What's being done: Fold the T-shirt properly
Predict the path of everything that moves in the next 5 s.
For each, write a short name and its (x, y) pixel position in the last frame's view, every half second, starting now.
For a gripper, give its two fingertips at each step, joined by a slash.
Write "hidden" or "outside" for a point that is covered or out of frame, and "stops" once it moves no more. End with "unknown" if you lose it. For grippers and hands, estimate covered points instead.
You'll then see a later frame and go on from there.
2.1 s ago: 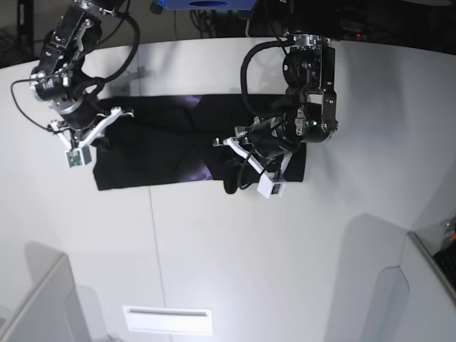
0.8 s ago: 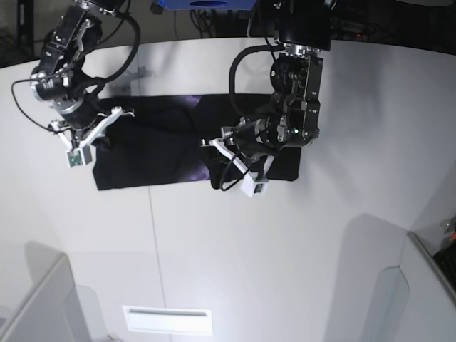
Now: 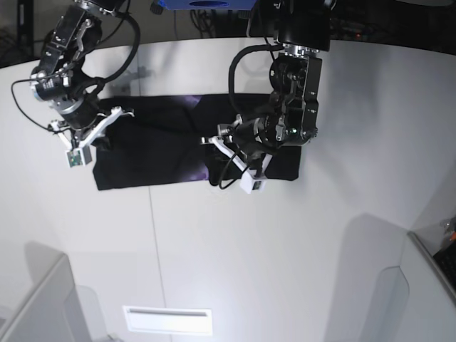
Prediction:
black T-shirt: (197, 140) (197, 140) (197, 140) (197, 140) (197, 140) (195, 140) (209, 140) (213, 141) (211, 143) (217, 143) (224, 142)
robot's left gripper: (215, 154)/(207, 154) (204, 150)/(174, 144) (354, 129)/(354, 129) (351, 120)/(351, 120) (311, 131)/(311, 131) (298, 129)/(298, 129) (297, 129)/(297, 129) (271, 123)/(271, 123) stops
robot's right gripper: (107, 153)/(107, 153) (105, 155)/(105, 155) (107, 167)/(83, 164) (115, 159)/(94, 153) (117, 155)/(104, 151) (112, 159)/(109, 158) (151, 174)/(148, 174) (176, 175)/(172, 176) (189, 172)/(186, 173) (203, 169)/(199, 170) (240, 165)/(236, 166)

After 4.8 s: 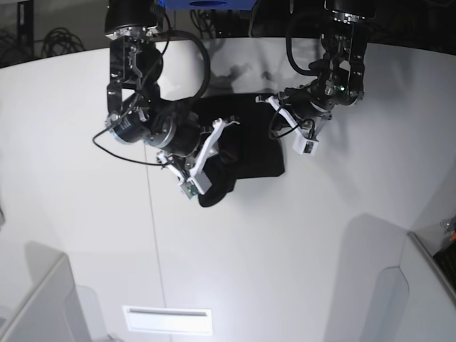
robot's left gripper: (269, 126)/(269, 126) (289, 122)/(289, 122) (329, 107)/(329, 107) (331, 109)/(330, 109) (352, 111)/(352, 111) (406, 107)/(406, 107) (379, 102)/(379, 102) (347, 119)/(331, 116) (290, 137)/(260, 141) (278, 141)/(251, 149) (261, 133)/(258, 133)
robot's right gripper: (232, 164)/(228, 166) (237, 162)/(234, 163) (238, 167)/(234, 168) (240, 164)/(232, 167) (268, 146)/(251, 152) (299, 148)/(295, 152) (263, 134)/(263, 135) (196, 161)/(196, 161) (143, 153)/(142, 153) (134, 152)/(134, 152) (134, 152)/(134, 152)

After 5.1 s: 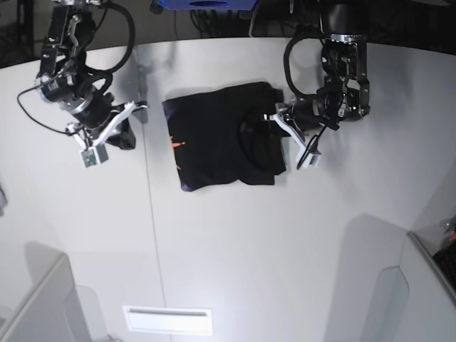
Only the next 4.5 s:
black T-shirt: (224, 135) (229, 124) (227, 116) (219, 111) (215, 107) (213, 107) (212, 112) stops
robot's left gripper: (265, 131)/(262, 131) (262, 140)/(259, 136) (244, 153)/(244, 149) (223, 148)/(223, 144) (211, 146)/(212, 142) (214, 148)/(215, 144) (191, 173)/(197, 135) (258, 187)/(258, 187) (304, 69)/(304, 69) (305, 5)/(305, 5)
robot's right gripper: (130, 152)/(130, 152) (100, 142)/(100, 142) (100, 122)/(99, 122) (104, 117)/(104, 117) (111, 108)/(111, 108) (112, 108)/(112, 108) (112, 107)/(112, 107) (97, 98)/(97, 98) (87, 20)/(87, 20) outside

